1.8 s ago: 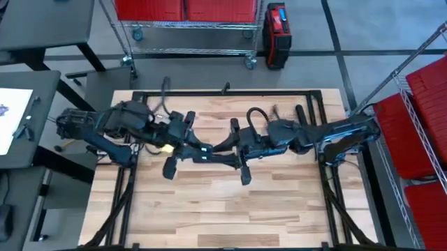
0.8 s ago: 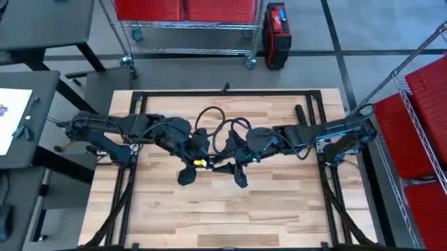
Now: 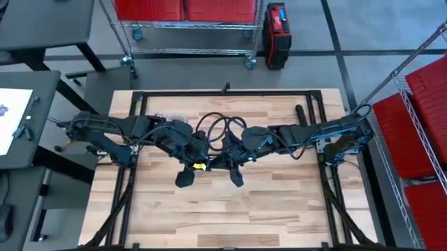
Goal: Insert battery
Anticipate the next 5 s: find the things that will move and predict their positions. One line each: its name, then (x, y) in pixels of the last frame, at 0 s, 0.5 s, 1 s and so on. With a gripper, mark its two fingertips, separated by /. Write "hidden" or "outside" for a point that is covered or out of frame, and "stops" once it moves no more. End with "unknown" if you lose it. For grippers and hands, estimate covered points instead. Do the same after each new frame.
black battery cover with white label: (214, 159) (219, 150) (225, 141) (227, 136) (214, 149) (212, 153) (213, 155) stops
left gripper: (205, 162)/(205, 155) (195, 155)/(195, 150) (185, 149)/(185, 144) (178, 144)/(178, 140) (179, 145)/(179, 141) (180, 145)/(180, 142) (180, 145)/(180, 142) (180, 145)/(180, 142) (184, 146)/(184, 143) (195, 149)/(195, 145) (204, 152)/(204, 149)
right gripper: (207, 165)/(209, 160) (214, 155)/(216, 150) (221, 145)/(222, 140) (224, 140)/(226, 134) (213, 152)/(215, 147) (210, 156)/(212, 150) (212, 158)/(213, 152) stops

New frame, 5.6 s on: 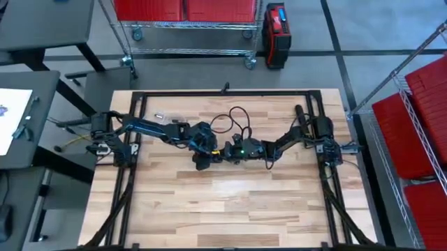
left gripper: (212, 157)/(212, 154) (212, 158)/(212, 155) (206, 153)/(206, 150) (200, 148)/(200, 145) (198, 146)/(198, 143) stops

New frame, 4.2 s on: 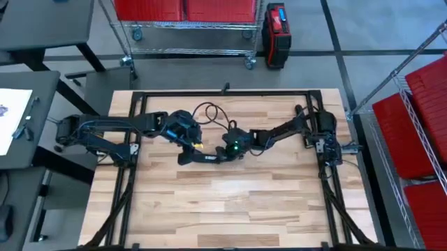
black remote control: (207, 158) (208, 159) (208, 161) (210, 162) (217, 164) stops
left gripper: (197, 146)/(197, 143) (197, 146)/(197, 143) (197, 146)/(197, 143) (197, 146)/(197, 143) (197, 146)/(197, 143) (197, 146)/(197, 143) (196, 148)/(196, 144) (201, 158)/(201, 153) (211, 163)/(211, 160) stops
right gripper: (215, 160)/(214, 155) (215, 159)/(213, 154) (216, 158)/(213, 154) (217, 158)/(213, 154) (221, 156)/(216, 155) (223, 155)/(218, 155) (223, 158)/(220, 153) (222, 158)/(219, 153) stops

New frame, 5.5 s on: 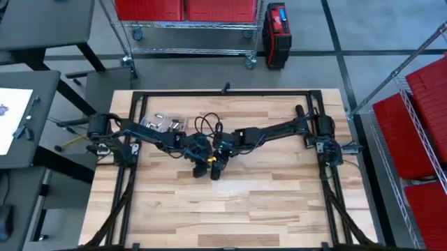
left gripper: (212, 163)/(212, 160) (206, 161)/(206, 157) (200, 158)/(200, 154) (198, 157)/(198, 153) (198, 157)/(198, 153) (199, 157)/(199, 154) stops

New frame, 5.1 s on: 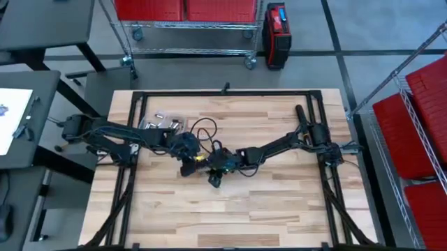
black battery cover with white label: hidden hidden (226, 154) hidden hidden hidden hidden hidden hidden hidden (244, 142)
left gripper: (200, 160)/(200, 157) (195, 158)/(195, 155) (198, 155)/(198, 151) (195, 154)/(195, 150) (191, 153)/(191, 150) (190, 153)/(190, 150) (192, 154)/(192, 150) (194, 155)/(194, 151) (200, 153)/(200, 149) (210, 150)/(210, 145) (223, 149)/(223, 140)
right gripper: (217, 166)/(212, 160) (222, 158)/(217, 155) (233, 146)/(228, 142) (230, 152)/(227, 145) (227, 159)/(226, 147) (226, 161)/(225, 149) (227, 160)/(224, 151) (229, 159)/(223, 153) (235, 153)/(229, 148) (246, 143)/(240, 139) (252, 138)/(246, 134)

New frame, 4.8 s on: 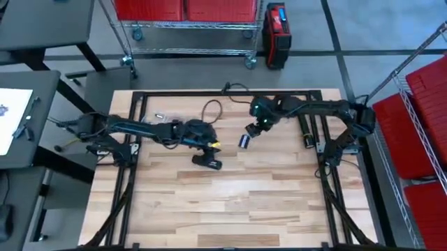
black battery cover with white label: (244, 142) hidden hidden hidden hidden hidden (229, 123) (215, 123) (210, 123) (211, 123) hidden
left gripper: (215, 148)/(215, 142) (235, 150)/(236, 137) (241, 150)/(242, 136) (243, 146)/(243, 138) (244, 146)/(244, 140) (242, 135)/(242, 129) (235, 126)/(234, 121) (219, 126)/(219, 121) (212, 126)/(212, 120) (206, 126)/(205, 121) (193, 127)/(193, 122)
right gripper: (252, 137)/(247, 133) (251, 138)/(245, 134) (250, 140)/(244, 135) (250, 140)/(244, 135) (255, 139)/(247, 130) (254, 131)/(250, 118) (244, 125)/(243, 112) (225, 127)/(223, 118) (220, 124)/(216, 118) (220, 127)/(216, 121) (216, 142)/(213, 136)

